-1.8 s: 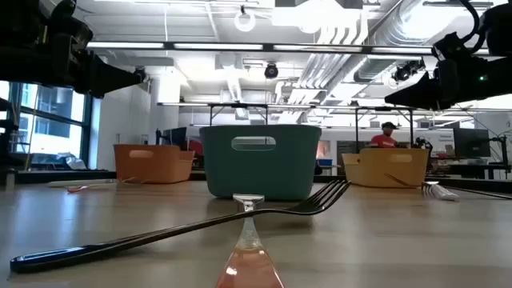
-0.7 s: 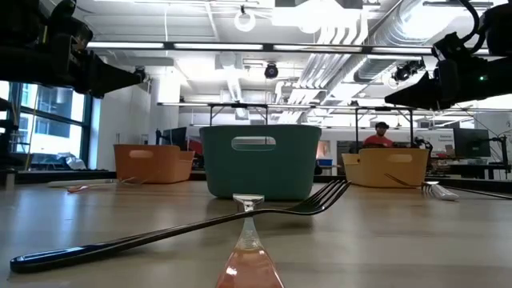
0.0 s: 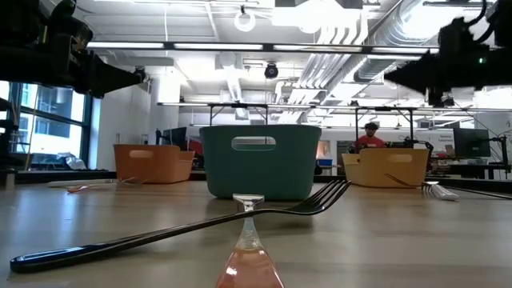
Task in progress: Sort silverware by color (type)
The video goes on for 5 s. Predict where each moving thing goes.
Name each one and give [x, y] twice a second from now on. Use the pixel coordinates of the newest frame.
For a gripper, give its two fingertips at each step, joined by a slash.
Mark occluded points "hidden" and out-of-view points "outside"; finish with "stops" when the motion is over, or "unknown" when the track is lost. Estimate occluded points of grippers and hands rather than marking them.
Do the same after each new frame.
black fork: [451, 188] [451, 188] [451, 188] [451, 188] [451, 188] [423, 172] [337, 120] [228, 70] [172, 103] [173, 138] [171, 146]
robot's left gripper: [141, 81]/[141, 81] [141, 80]/[141, 80] [142, 82]/[142, 82] [143, 94]/[143, 94] stops
robot's right gripper: [384, 75]/[384, 75] [373, 103]/[373, 103] [396, 149]/[401, 154] [398, 173]/[408, 174] [399, 193]/[410, 191] [394, 186]/[397, 186] [314, 109]/[317, 111] [213, 55]/[216, 59] [167, 82]/[169, 86] [171, 123]/[173, 127] [173, 132]/[179, 138]

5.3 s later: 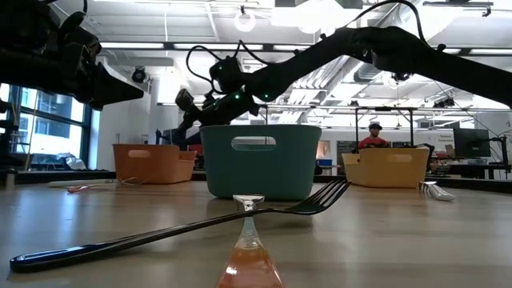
white-handled fork: [93, 182] [93, 182] [93, 182] [93, 182] [93, 182] [93, 182] [96, 183] [110, 183] stops
robot's left gripper: [143, 95]/[143, 95] [143, 95]/[143, 95] [142, 95]/[142, 95] [142, 104]/[142, 104] [140, 120]/[140, 118] [133, 140]/[133, 137] [102, 166]/[101, 164] [101, 187]/[102, 188] [107, 171]/[107, 171] [122, 160]/[114, 159] [120, 173]/[110, 175]
robot's right gripper: [174, 133]/[181, 140] [182, 110]/[182, 111] [186, 114]/[186, 114] [254, 105]/[254, 105] [299, 93]/[299, 93] [302, 99]/[302, 99] stops

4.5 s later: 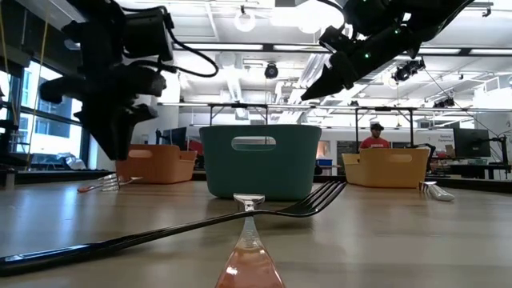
white-handled fork: [110, 182] [109, 182] [109, 182] [125, 158] [227, 93] [262, 130] hidden hidden hidden hidden hidden
robot's left gripper: [122, 160]/[114, 159] [120, 173]/[110, 175] [119, 181]/[115, 182] [138, 154]/[138, 154] [245, 80]/[245, 80] [280, 112]/[280, 112] [273, 141]/[275, 138] [256, 108]/[257, 108] [219, 108]/[219, 108] [208, 121]/[208, 121] [203, 119]/[203, 119]
robot's right gripper: [301, 99]/[301, 99] [301, 99]/[301, 99] [301, 99]/[301, 99] [303, 102]/[303, 102] [300, 98]/[300, 98] [298, 95]/[298, 95] [298, 95]/[298, 95] [299, 95]/[299, 95] [311, 80]/[311, 80] [429, 88]/[425, 96] outside

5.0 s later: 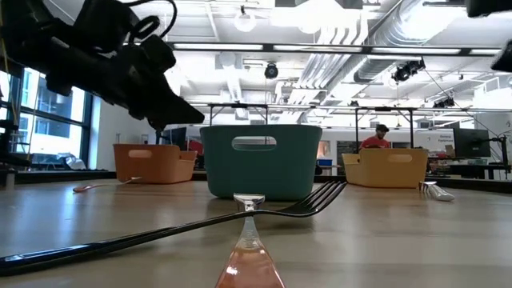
silver fork: hidden hidden hidden hidden hidden hidden hidden [234, 34] [254, 36] [271, 46] [328, 101]
robot's left gripper: [203, 119]/[203, 119] [114, 156]/[113, 156] outside outside outside [74, 85]/[74, 85] [222, 19]/[222, 19] [237, 21]/[237, 21] [257, 9]/[257, 9] [256, 33]/[256, 28] [233, 71]/[233, 67]
robot's right gripper: outside outside [431, 114]/[428, 115] [385, 122]/[382, 123] [383, 121]/[381, 122] [360, 120]/[359, 120] [267, 52]/[268, 61] [249, 25]/[252, 39] [249, 29]/[251, 39] [260, 55]/[260, 55] [337, 110]/[337, 110]

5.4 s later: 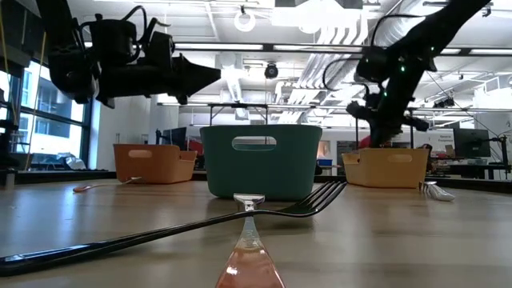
white-handled fork: hidden hidden hidden hidden hidden hidden hidden hidden [350, 107] [283, 116] [276, 146]
robot's left gripper: [222, 76]/[222, 74] [222, 75]/[222, 74] [222, 78]/[222, 77] [223, 82]/[222, 81] [223, 83]/[223, 82] stops
robot's right gripper: [373, 152]/[373, 152] [379, 171]/[380, 171] [367, 131]/[378, 133] [417, 156]/[435, 158] [509, 132]/outside outside outside outside [397, 108]/[398, 108] [272, 121]/[272, 121] [268, 142]/[275, 149]

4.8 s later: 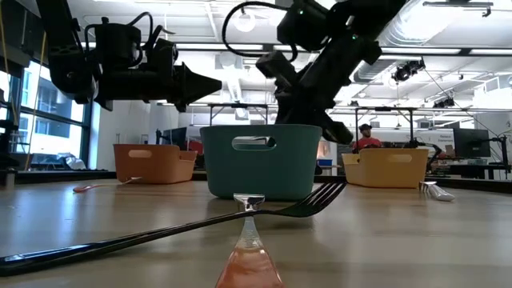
black fork: [172, 230] [172, 230] [172, 230] [172, 230] [172, 230] [173, 228] [175, 192] [178, 108] [172, 105] hidden hidden
orange-handled fork: [250, 248] [250, 248] [250, 248] [250, 248] [250, 248] [250, 248] [216, 249] [133, 250] [100, 251] stops
robot's left gripper: [223, 87]/[223, 85] [222, 87]/[222, 87] [236, 86]/[236, 86] [208, 108]/[208, 108] [217, 147]/[222, 135] [213, 220]/[225, 220] [176, 235]/[176, 235] [180, 67]/[180, 67] [168, 111]/[168, 111] [167, 146]/[167, 146] [171, 154]/[174, 153]
robot's right gripper: [271, 148]/[273, 149] [275, 116]/[276, 117] [307, 85]/[307, 85] [319, 92]/[319, 92] [318, 89]/[318, 89] [318, 88]/[318, 88] [320, 94]/[320, 94] [321, 99]/[321, 99] [323, 109]/[323, 109] [324, 114]/[324, 114] [320, 105]/[320, 105]

